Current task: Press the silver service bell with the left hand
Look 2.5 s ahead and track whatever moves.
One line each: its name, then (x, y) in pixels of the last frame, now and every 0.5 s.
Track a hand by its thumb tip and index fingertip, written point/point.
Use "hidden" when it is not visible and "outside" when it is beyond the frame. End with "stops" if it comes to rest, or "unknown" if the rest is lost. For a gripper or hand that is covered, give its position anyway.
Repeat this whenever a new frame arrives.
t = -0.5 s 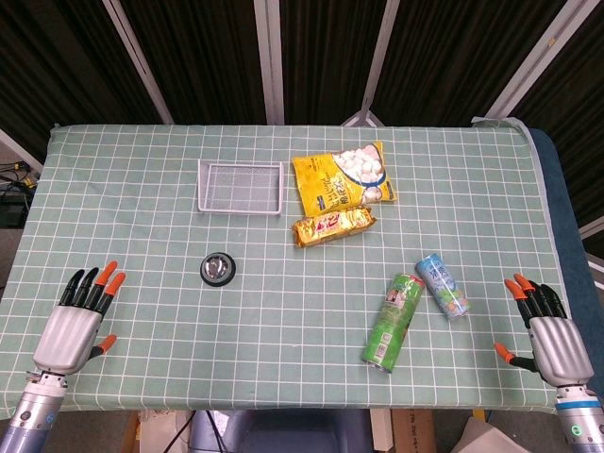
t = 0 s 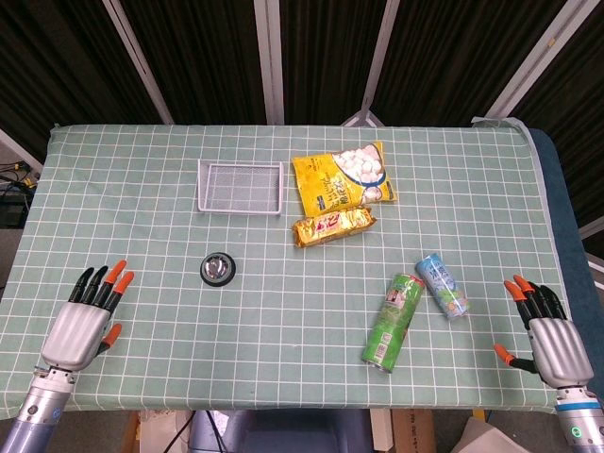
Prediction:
left hand: (119, 326)/(132, 273) (173, 309)/(200, 261) (205, 298)/(233, 253) (202, 296)/(228, 253) (179, 300)/(198, 250) (137, 318)/(146, 257)

